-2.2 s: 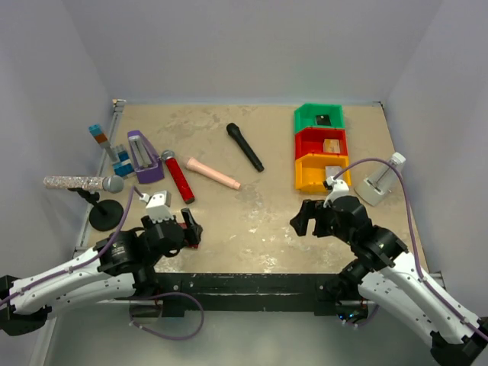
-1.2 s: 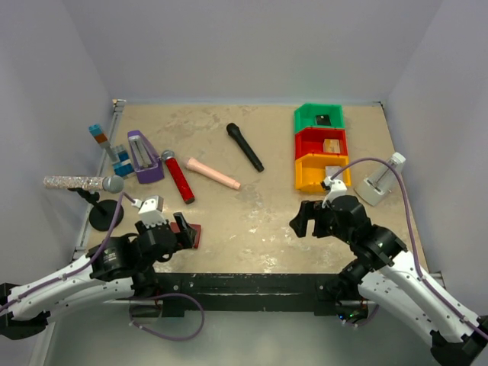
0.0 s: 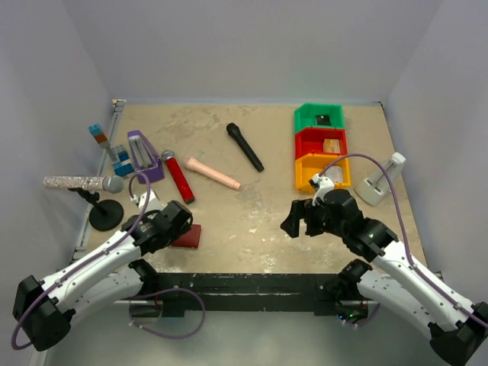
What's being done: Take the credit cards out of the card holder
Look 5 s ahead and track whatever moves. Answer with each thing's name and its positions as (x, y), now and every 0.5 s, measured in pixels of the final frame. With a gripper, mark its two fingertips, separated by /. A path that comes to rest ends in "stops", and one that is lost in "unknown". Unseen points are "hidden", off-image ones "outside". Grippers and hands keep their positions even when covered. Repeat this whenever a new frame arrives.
red leather card holder: (186, 236) (188, 234) (191, 233) (203, 231) (211, 231) (212, 231) (212, 230) (215, 231) (221, 232) stops
robot's left gripper: (159, 239)/(181, 226) (166, 241)/(185, 227) (171, 237)/(191, 226) (190, 227)/(210, 224) (190, 208)/(210, 203) (188, 239)/(200, 233) (189, 243)/(198, 238) (193, 241)/(201, 236) (199, 237)/(208, 234) (209, 230)/(221, 229) (204, 232)/(211, 231)
robot's right gripper: (282, 225)/(304, 220) (279, 225)/(300, 219) (278, 224)/(300, 219) (278, 225)/(299, 219) (274, 226)/(293, 219) (246, 223)/(262, 218) (227, 216)/(240, 214) (221, 223)/(232, 221) (226, 234)/(233, 232) (235, 247)/(244, 245) (234, 239)/(246, 236)

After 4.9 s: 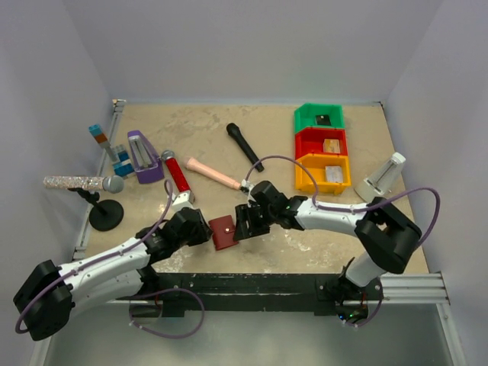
red leather card holder: (223, 233) (225, 231) (227, 230) (228, 230) (227, 230) (225, 230) (231, 228) (242, 227) (248, 230) stops
robot's left gripper: (204, 233)/(211, 231) (211, 235)/(216, 234) (214, 228)/(221, 228) (212, 228)/(219, 228) (213, 231)/(220, 230) (214, 229)/(221, 228) (209, 230)/(218, 228) (200, 218)/(217, 215) (221, 216)/(233, 218) (233, 217)/(241, 223) (240, 219)/(245, 225)
robot's right gripper: (234, 239)/(246, 236) (232, 240)/(241, 238) (235, 244)/(243, 242) (235, 239)/(243, 238) (233, 239)/(238, 239) (233, 240)/(234, 240) (237, 240)/(237, 240) (247, 236)/(247, 236) (258, 241)/(258, 241) stops

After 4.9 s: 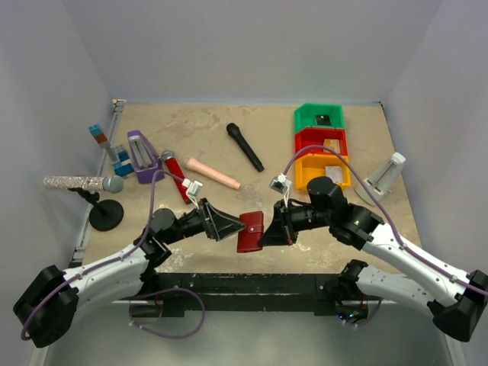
red leather card holder: (250, 232) (249, 230) (247, 231) (246, 231) (245, 233) (244, 233) (242, 226) stops
robot's left gripper: (239, 219)/(244, 224) (242, 218)/(244, 224) (240, 219)/(241, 223) (239, 218)/(240, 224) (238, 220)/(238, 224) (238, 222)/(238, 224) (237, 208)/(239, 208) (229, 216)/(232, 215) stops
robot's right gripper: (259, 242)/(259, 242) (258, 242)/(258, 242) (258, 243)/(258, 243) (257, 243)/(257, 243) (258, 245)/(258, 245) (257, 248)/(261, 243) (267, 236)/(280, 222) (270, 219)/(288, 206) (249, 227)/(264, 214) (241, 227)/(255, 216) (241, 223)/(253, 214)

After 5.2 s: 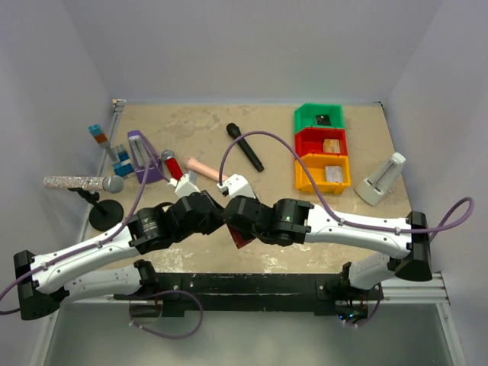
robot's right gripper: (242, 223)/(251, 216) (246, 221)/(248, 219) (247, 220)/(247, 220) (248, 219)/(248, 219) (249, 217)/(249, 217) (259, 213)/(259, 213) (252, 218)/(265, 208) (241, 224)/(254, 212) (243, 223)/(253, 214) (245, 221)/(250, 217) (247, 219)/(247, 219)

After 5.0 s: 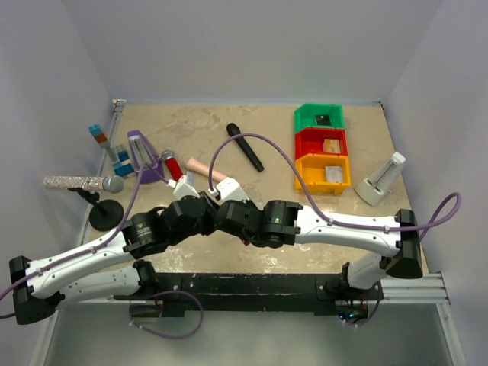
robot's left gripper: (231, 216)/(234, 214) (232, 215)/(234, 213) (232, 215)/(234, 214) (232, 216)/(235, 214) (232, 217)/(234, 216) (231, 218)/(234, 216) (232, 216)/(234, 215) (232, 215)/(234, 214) (231, 214)/(233, 213) (239, 218)/(241, 219) (241, 221)/(243, 222)
robot's right gripper: (247, 219)/(247, 219) (250, 215)/(250, 215) (258, 211)/(258, 211) (251, 216)/(265, 206) (242, 221)/(255, 212) (245, 219)/(253, 213) (248, 215)/(248, 215) (255, 209)/(255, 209) (264, 211)/(271, 207) (259, 225)/(271, 209) (260, 227)/(273, 212)

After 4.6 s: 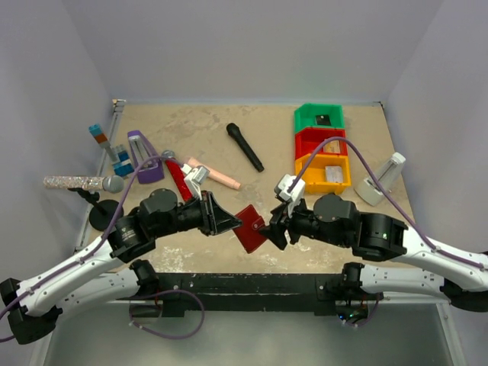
red leather card holder: (250, 229) (252, 226) (251, 216) (251, 213) (249, 213) (248, 212) (247, 211) (247, 210) (245, 210) (244, 208) (249, 212)
robot's left gripper: (239, 220)/(241, 221) (245, 219)/(247, 220) (244, 208)/(247, 209) (245, 208)/(249, 209) (244, 208)/(247, 209) (243, 208)/(247, 209) (243, 208)/(247, 209) (242, 207)/(245, 209) stops
robot's right gripper: (259, 229)/(270, 212) (258, 222)/(273, 210) (263, 213)/(281, 208) (253, 210)/(271, 205) (251, 210)/(267, 205) (253, 210)/(264, 207) (254, 208)/(258, 207) (255, 206)/(255, 206) (254, 206)/(254, 206) (253, 204)/(253, 204) (265, 198)/(265, 198)

